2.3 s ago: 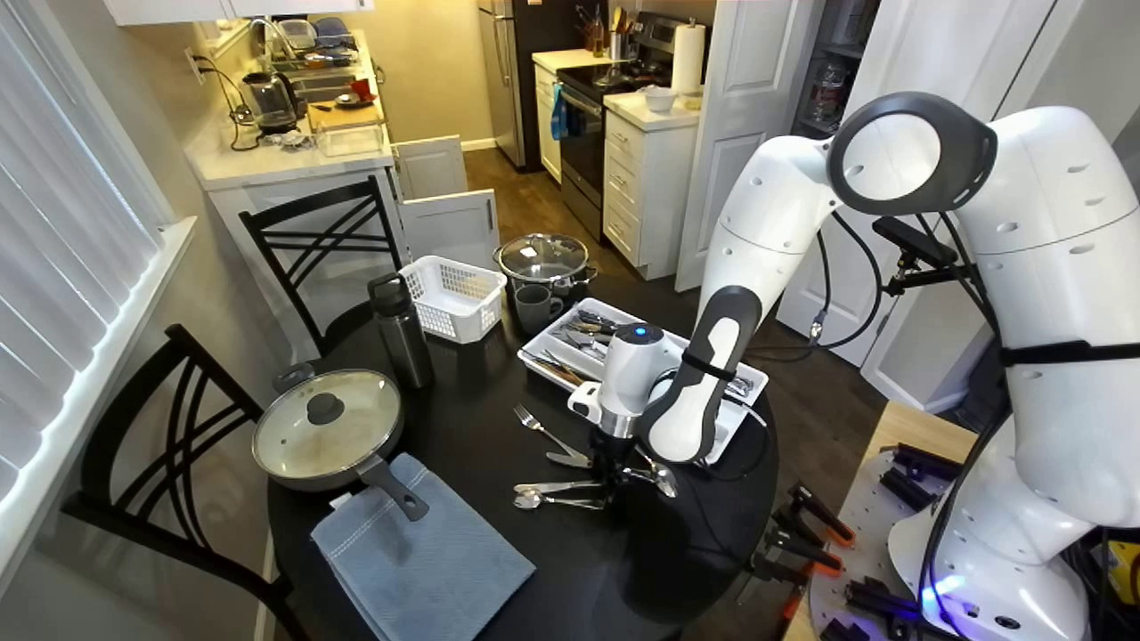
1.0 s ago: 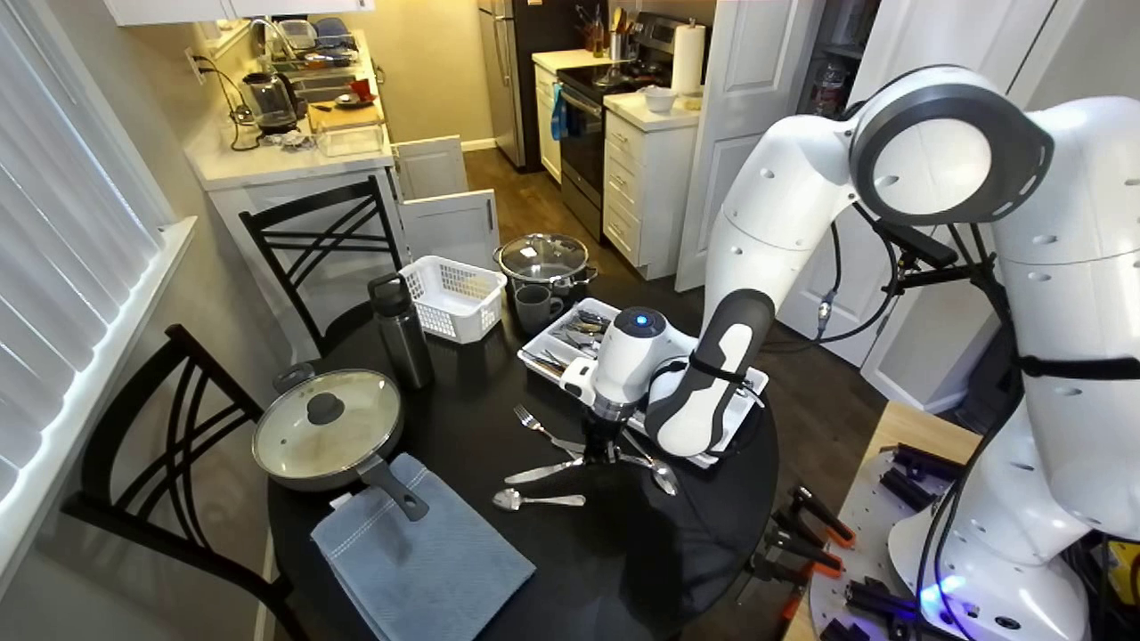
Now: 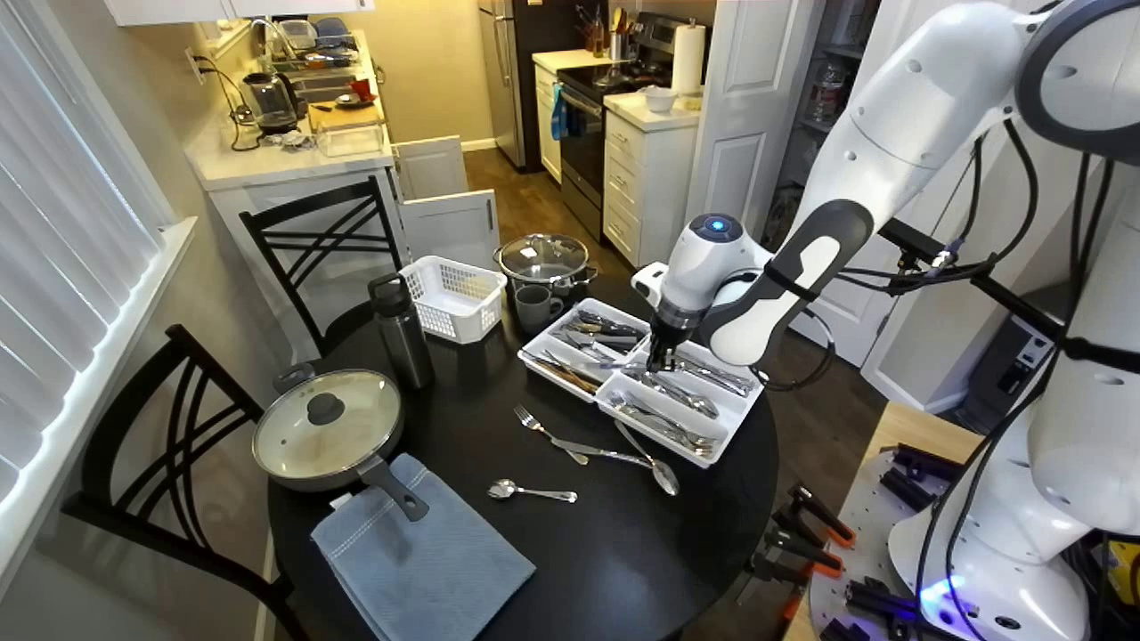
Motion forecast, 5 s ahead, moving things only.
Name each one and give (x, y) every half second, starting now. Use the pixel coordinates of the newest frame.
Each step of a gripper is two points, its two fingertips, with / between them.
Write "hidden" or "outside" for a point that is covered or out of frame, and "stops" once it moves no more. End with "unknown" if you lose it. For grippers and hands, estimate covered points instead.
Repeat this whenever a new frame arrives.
silver table knife: (645, 367) (714, 358) (727, 371) (706, 369) (702, 370) hidden hidden hidden hidden (702, 370) (702, 370)
gripper: (652, 364)/(652, 370) (742, 360)/(741, 364) (746, 377)/(745, 381) (720, 360)/(715, 369) (669, 348)/(656, 371) (604, 415)/(592, 452) (597, 439)/(594, 480) (564, 453)/(567, 497) (546, 459)/(545, 503) (537, 471)/(532, 515) (532, 481)/(528, 504)

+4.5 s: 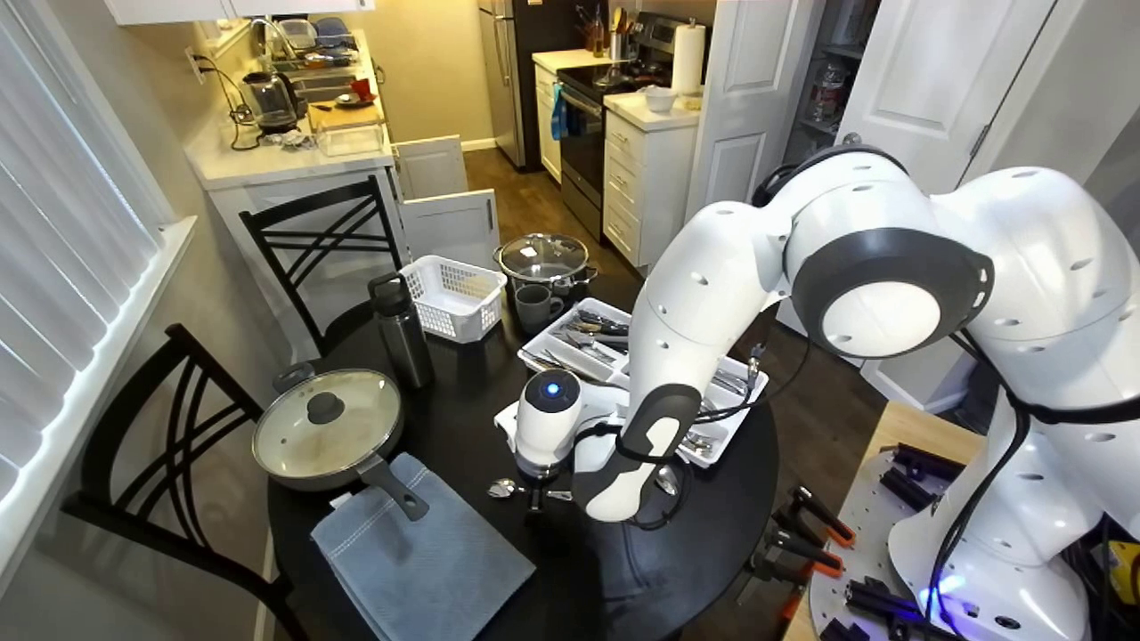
small silver spoon: (529, 491) (529, 491) (534, 475) (542, 455) (562, 413) (632, 377) (698, 371) (718, 389) (707, 384) (687, 396) (672, 405)
gripper: (537, 472)/(532, 515) (532, 481)/(528, 502) (536, 475)/(535, 479) (542, 455)/(540, 459) (562, 413)/(560, 417) (632, 376)/(630, 380) (712, 384)/(710, 387) (725, 394)/(724, 397) (713, 379)/(712, 382) (685, 393)/(679, 402) (640, 372)/(625, 397)

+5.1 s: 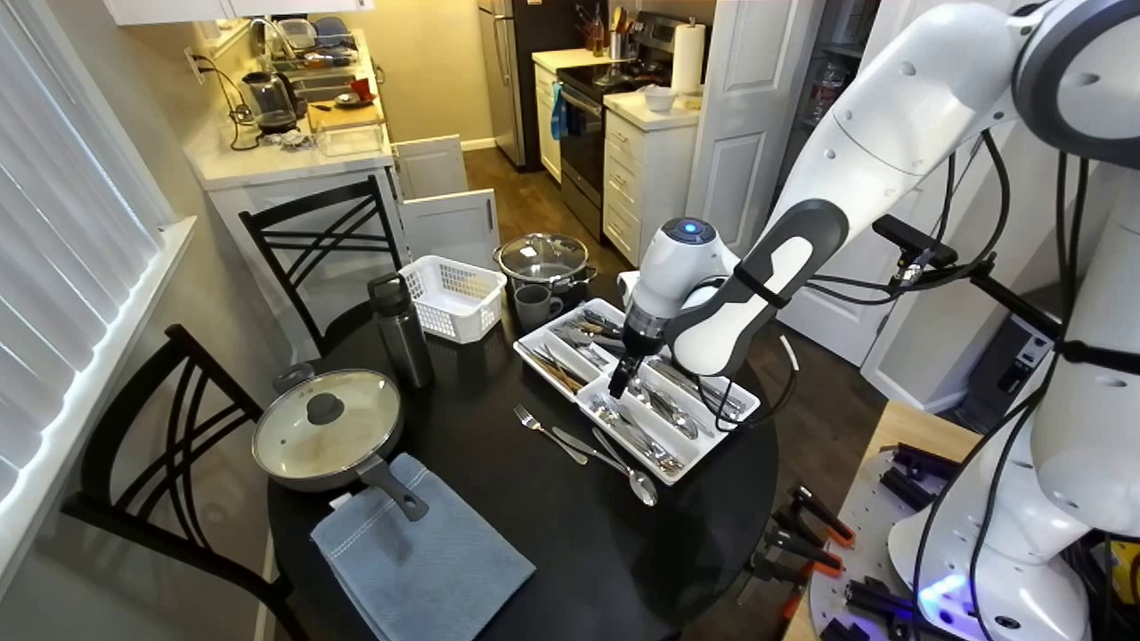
gripper: (633, 366)/(616, 395) (600, 411)/(582, 441) (618, 448)/(602, 477) (622, 450)/(608, 479) (625, 450)/(613, 481) (633, 445)/(624, 476) (644, 437)/(634, 467) (637, 439)/(626, 469) (639, 453)/(627, 488) (632, 459)/(625, 477) (622, 461)/(621, 463)

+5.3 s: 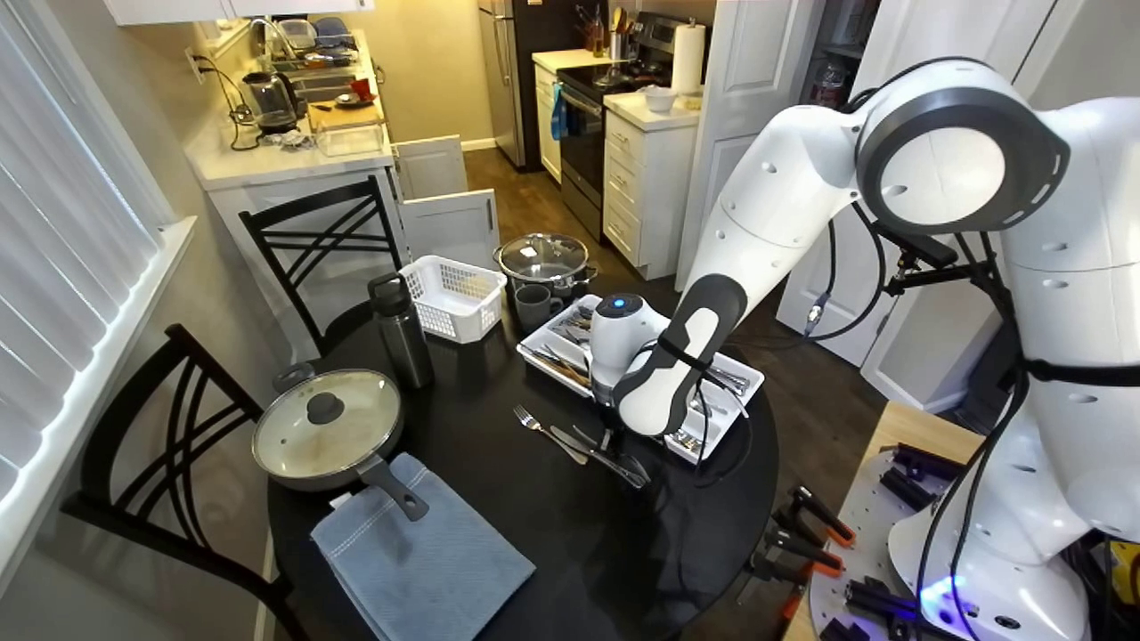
large silver spoon: (615, 454) (616, 403) (658, 371) (697, 379) (695, 385) (681, 391) hidden hidden hidden (680, 392) (680, 392)
gripper: (616, 453)/(615, 455) (599, 402)/(599, 404) (654, 370)/(653, 372) (700, 387)/(700, 389) (696, 384)/(695, 388) (677, 346)/(671, 367) (637, 388)/(627, 423) (633, 430)/(626, 467) (635, 435)/(628, 472) (629, 444)/(616, 481) (622, 450)/(610, 480)

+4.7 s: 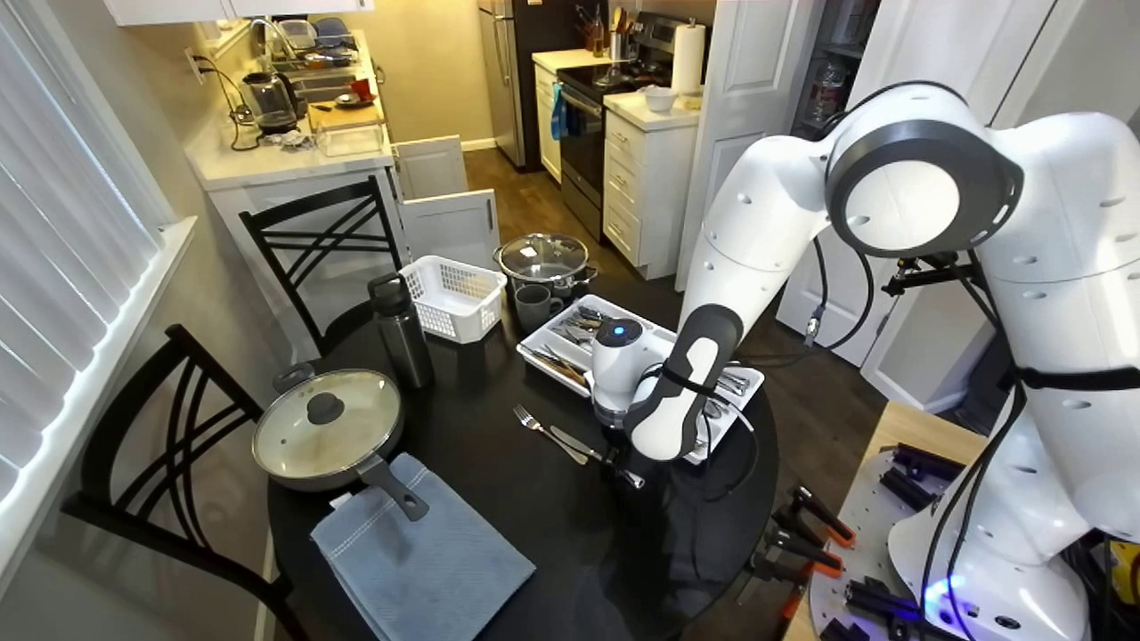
silver table knife: (597, 458) (597, 458) (595, 454) (611, 426) (632, 389) (654, 353) (705, 359) (720, 386) (714, 380) (704, 371) (700, 370)
silver fork: (550, 434) (550, 434) (528, 458) (519, 468) stops
gripper: (627, 447)/(614, 483) (620, 451)/(610, 476) (614, 456)/(611, 464) (613, 445)/(609, 453) (587, 395)/(583, 402) (665, 355)/(661, 362) (734, 360)/(730, 366) (734, 391)/(731, 398) (727, 377)/(724, 384) (718, 375)/(715, 381) (673, 355)/(669, 361)

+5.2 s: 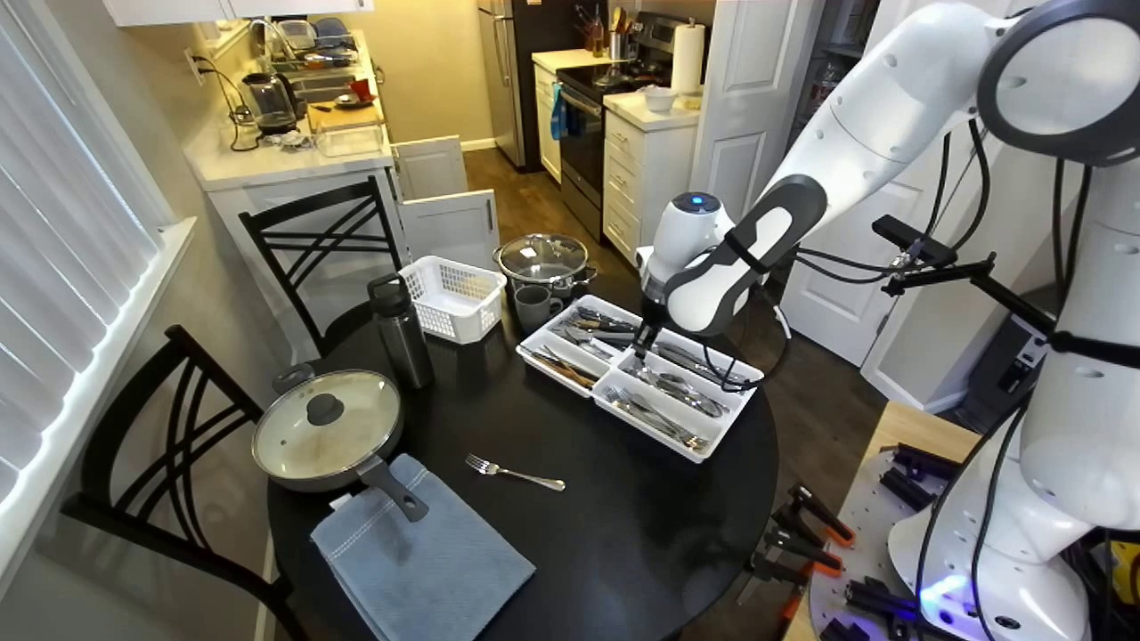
silver fork: (515, 474) (515, 474) (515, 474) (515, 474) (515, 474) (515, 474) (515, 471) (512, 444) (537, 391) (613, 384) (688, 402)
gripper: (644, 349)/(639, 357) (581, 410)/(572, 437) (563, 396)/(557, 437) (532, 422)/(522, 464) (521, 436)/(507, 476) (517, 453)/(507, 481) (514, 466)/(511, 475) (515, 452)/(514, 454) (521, 381)/(520, 383) (606, 375)/(604, 377) (700, 409)/(698, 411)

